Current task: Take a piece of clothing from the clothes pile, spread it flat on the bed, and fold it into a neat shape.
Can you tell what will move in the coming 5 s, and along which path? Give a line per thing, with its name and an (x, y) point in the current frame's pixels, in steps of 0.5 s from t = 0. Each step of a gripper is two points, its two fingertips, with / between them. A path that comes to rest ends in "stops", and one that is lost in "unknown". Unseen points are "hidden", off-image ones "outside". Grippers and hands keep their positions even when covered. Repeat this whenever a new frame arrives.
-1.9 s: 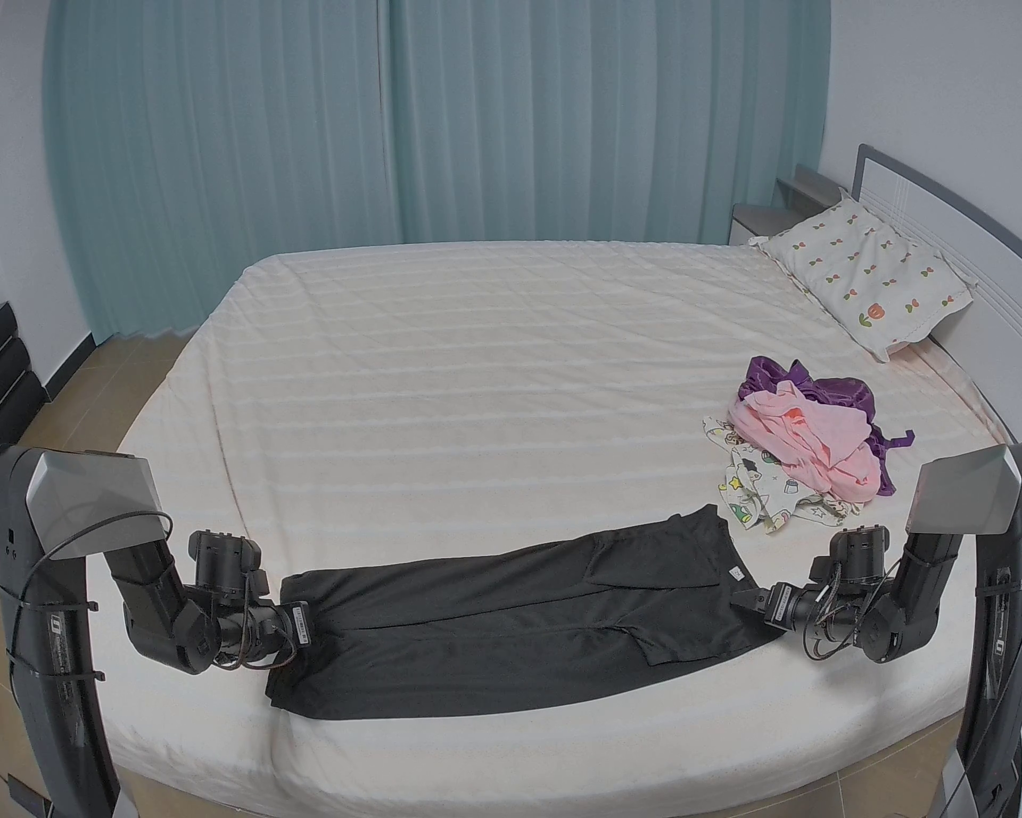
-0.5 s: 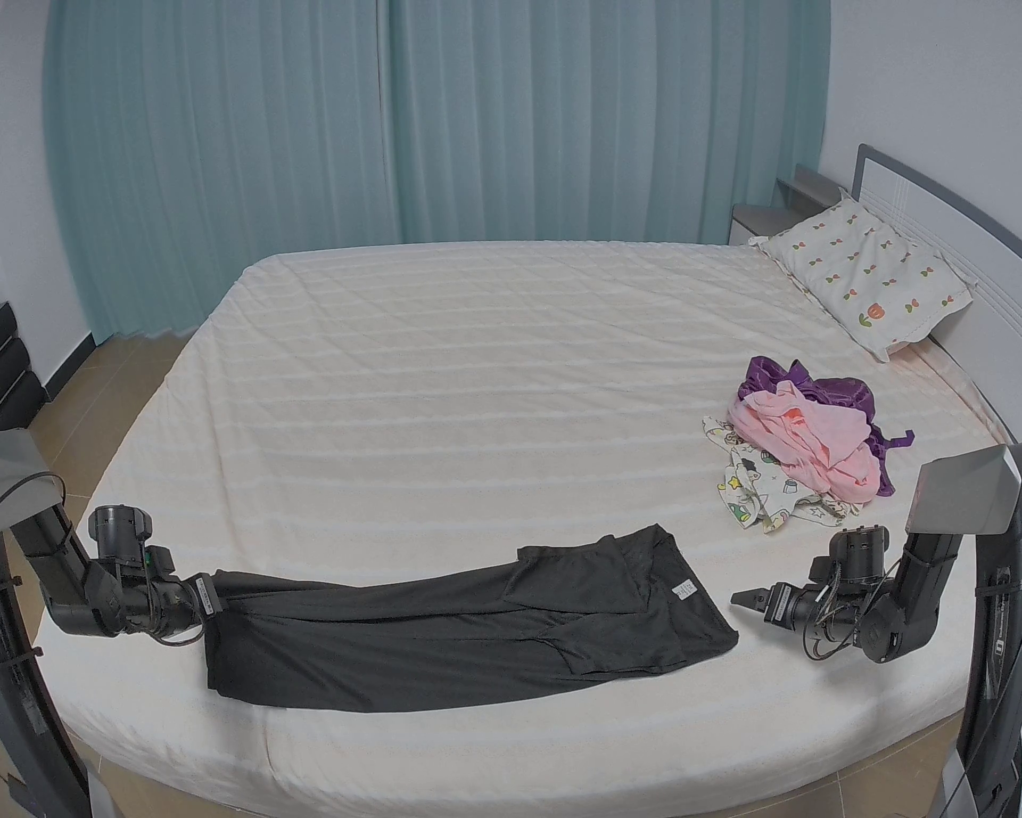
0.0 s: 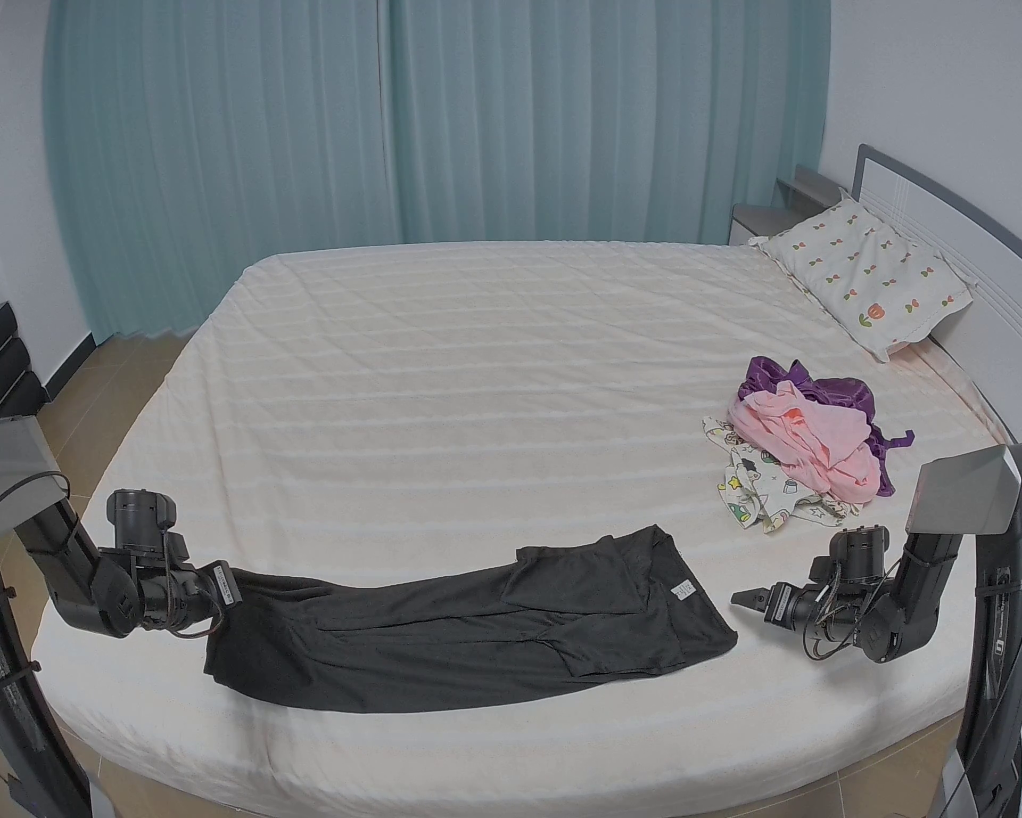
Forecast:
black trousers: (473, 628) (481, 627) (480, 624) (451, 623) (429, 624) (410, 625) (394, 626) (394, 626) (394, 626) (394, 626) (417, 626)
robot's left gripper: (233, 596)/(238, 594) (273, 589)/(279, 587) (328, 592)/(335, 590) (392, 580)/(399, 577) (430, 582)/(436, 578) (443, 564)/(450, 560) (410, 577)/(478, 531) (335, 615)/(394, 559) (325, 654)/(377, 591) (323, 660)/(372, 597) (304, 666)/(350, 602)
robot's right gripper: (735, 596)/(780, 614) (735, 596)/(780, 614) (736, 594)/(779, 614) (736, 592)/(779, 611) (734, 593)/(778, 613) (733, 596)/(777, 615) (733, 597)/(777, 616) (731, 594)/(775, 613) (714, 599)/(759, 617) (710, 605)/(755, 622) (691, 596)/(740, 614)

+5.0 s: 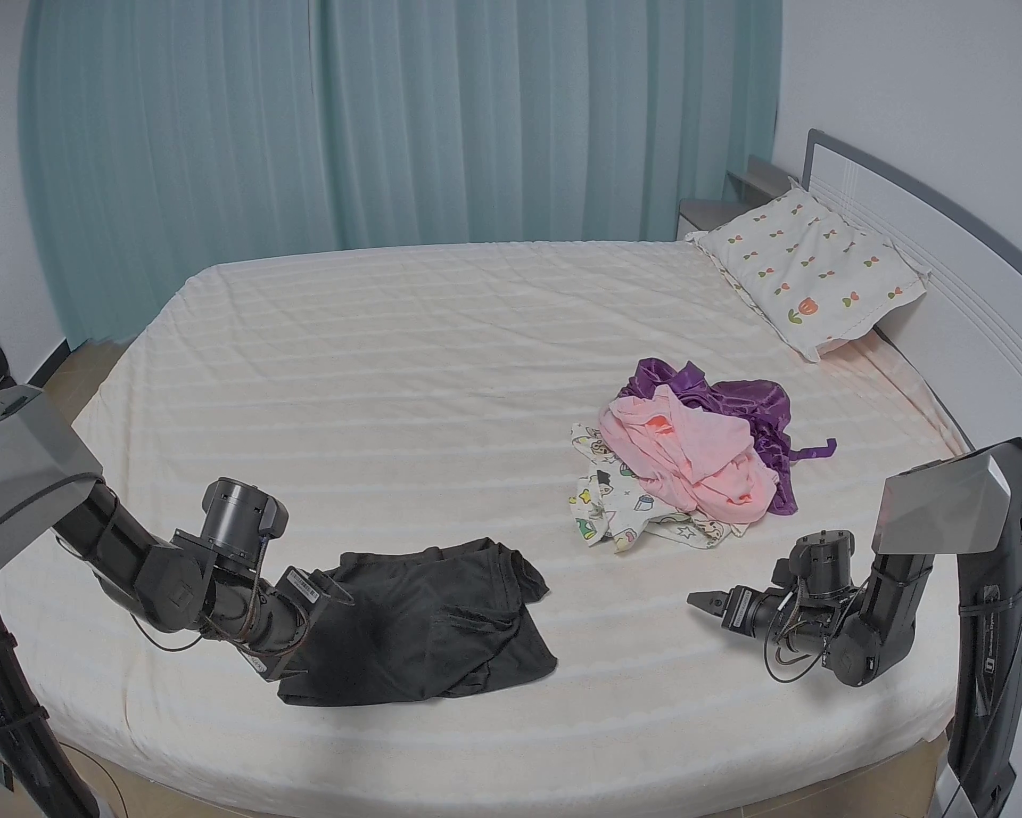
black trousers: (417, 626) (484, 629) (554, 631) (561, 635) (569, 639) (570, 640) (571, 641) stops
robot's left gripper: (304, 666)/(350, 602) (288, 649)/(328, 584) (293, 652)/(331, 586) (295, 653)/(333, 588) (295, 654)/(333, 589) (295, 654)/(333, 589) (296, 655)/(334, 591) (304, 646)/(342, 582) (307, 657)/(347, 596) (304, 658)/(344, 597) (324, 627)/(368, 567)
robot's right gripper: (691, 596)/(740, 614) (670, 588)/(720, 608) (620, 613)/(682, 622) (597, 615)/(667, 615) (647, 634)/(717, 632) (706, 665)/(774, 656) (686, 587)/(747, 595) (627, 531)/(679, 552) (646, 552)/(653, 556) (672, 534)/(674, 536) (661, 528)/(685, 550)

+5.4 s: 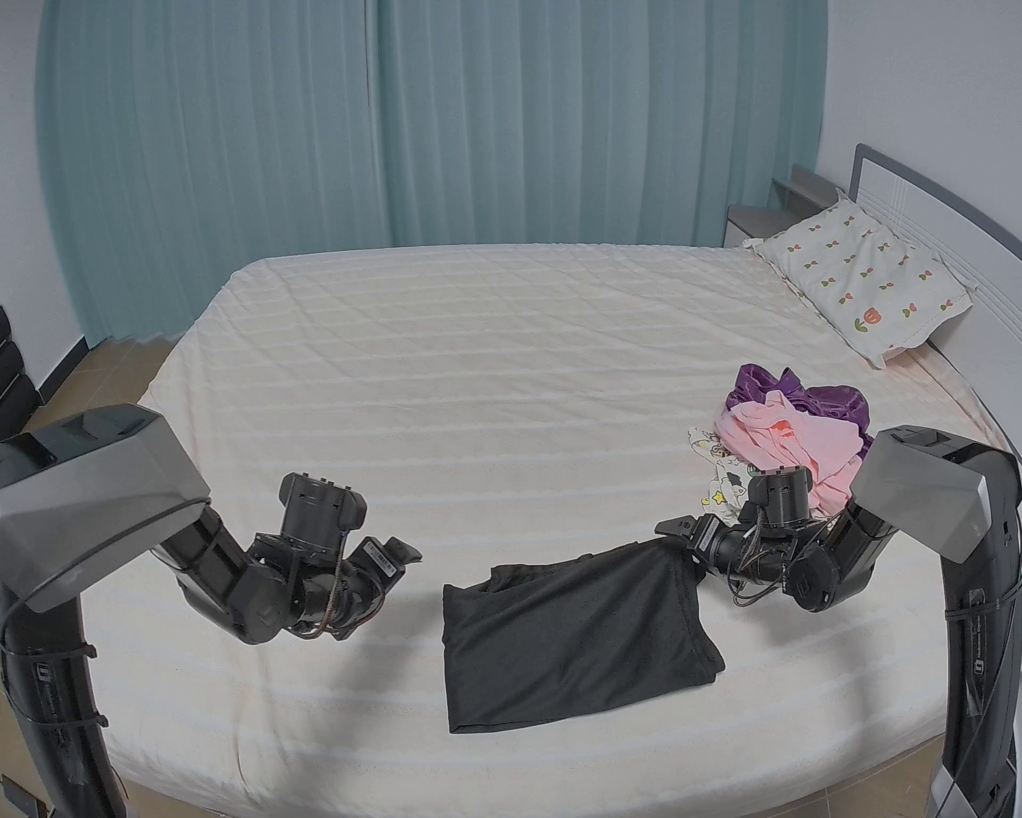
robot's left gripper: (366, 613)/(416, 557) (414, 595)/(472, 555) (443, 593)/(452, 588) (432, 576)/(436, 573) (423, 572)/(427, 569) (423, 573)/(426, 571) (425, 574)/(428, 571) (423, 575)/(427, 572) (398, 594)/(451, 553) (401, 589)/(451, 545) (401, 588)/(450, 544)
robot's right gripper: (660, 527)/(701, 562) (658, 538)/(700, 572) (657, 539)/(699, 573) (657, 539)/(699, 573) (661, 570)/(709, 591) (650, 635)/(706, 642) (685, 659)/(694, 659) (695, 664)/(699, 663) (669, 585)/(722, 600) (644, 525)/(688, 556) (663, 544)/(665, 545)

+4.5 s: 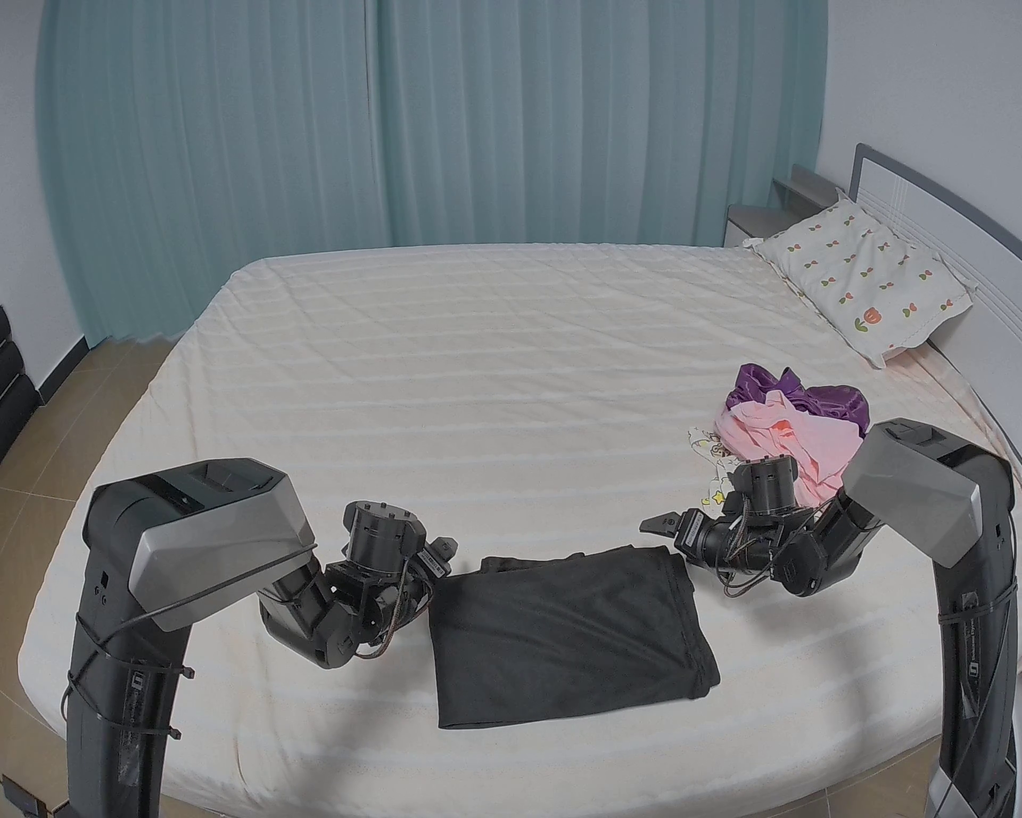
black trousers: (569, 637) (569, 637) (569, 636) (569, 636) (569, 636) (569, 636) (571, 637) (579, 637) (587, 637) (598, 636) (598, 637)
robot's right gripper: (644, 525)/(688, 556) (663, 544)/(665, 545) (670, 537)/(673, 539) (656, 557)/(704, 577) (621, 603)/(673, 606) (593, 610)/(647, 612) (621, 615)/(625, 616) (633, 607)/(637, 608) (657, 606)/(661, 608) (668, 610)/(672, 612) (668, 609)/(672, 610)

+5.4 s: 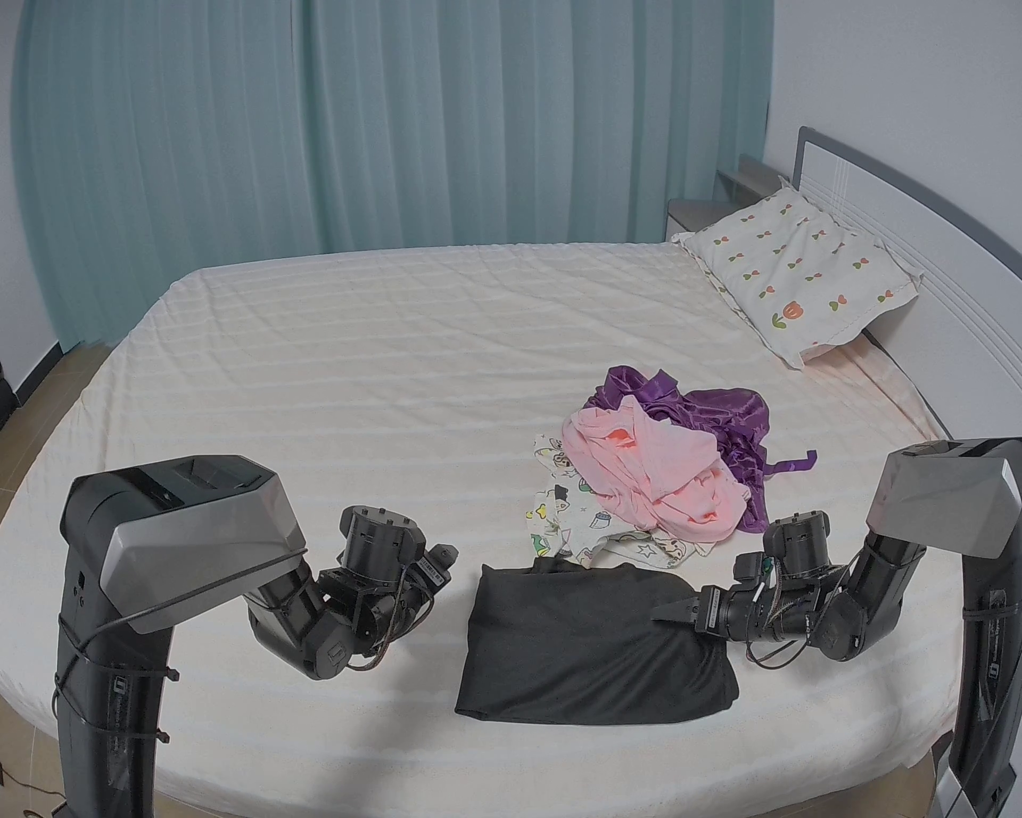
black trousers: (596, 644) (596, 644) (596, 644) (596, 643) (596, 643) (597, 642) (602, 639) (602, 620) (601, 601) (601, 584) (600, 577)
robot's right gripper: (656, 611)/(683, 620) (681, 581)/(726, 598) (695, 573)/(715, 586) (719, 571)/(722, 573) (689, 575)/(733, 604) (707, 584)/(710, 586) (703, 566)/(729, 582) (693, 587)/(739, 604) (689, 607)/(735, 618) (711, 624)/(714, 624) (710, 623)/(737, 628)

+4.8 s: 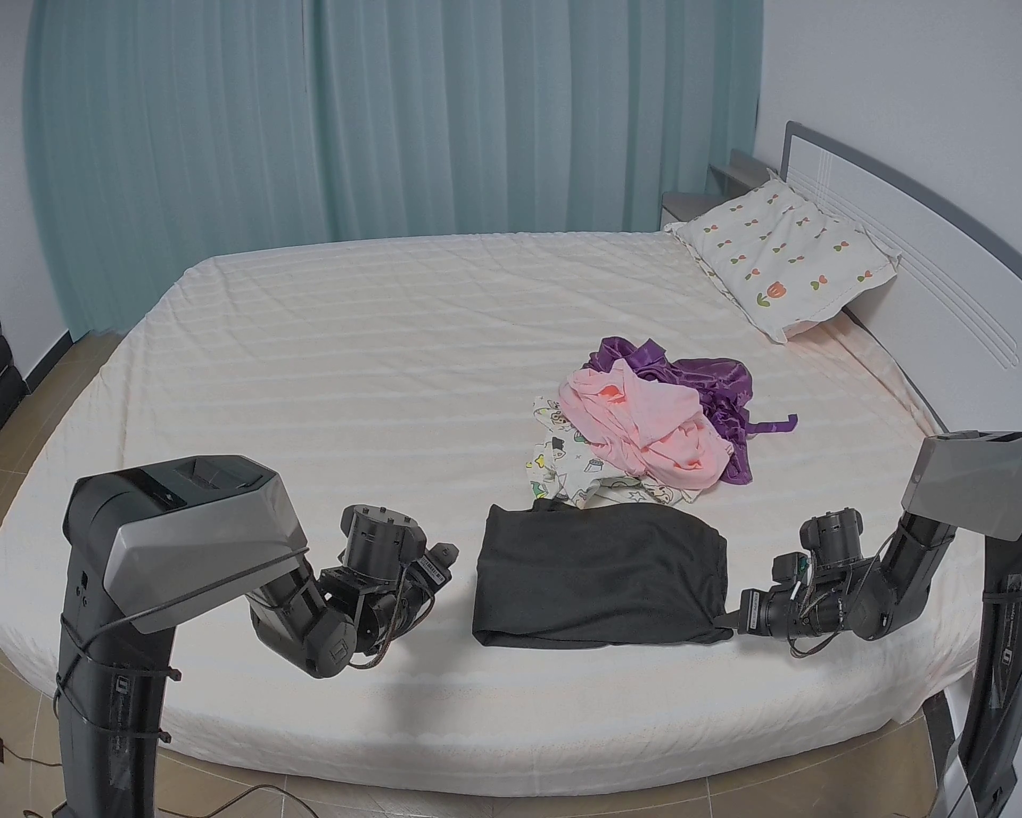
robot's left gripper: (402, 597)/(452, 551) (401, 596)/(451, 550) (378, 553)/(439, 512) (252, 512)/(317, 458) (70, 574)/(113, 523) outside/(15, 585) outside outside/(26, 659) (23, 668)/(86, 691) (50, 682)/(122, 722) (49, 682)/(121, 721)
robot's right gripper: (717, 620)/(720, 621) (702, 602)/(749, 613) (739, 515)/(785, 534) (853, 475)/(894, 495) (920, 598)/(956, 584) (914, 712)/(955, 672) (941, 716)/(983, 669) (953, 700)/(1003, 657) (964, 686)/(1013, 653) stops

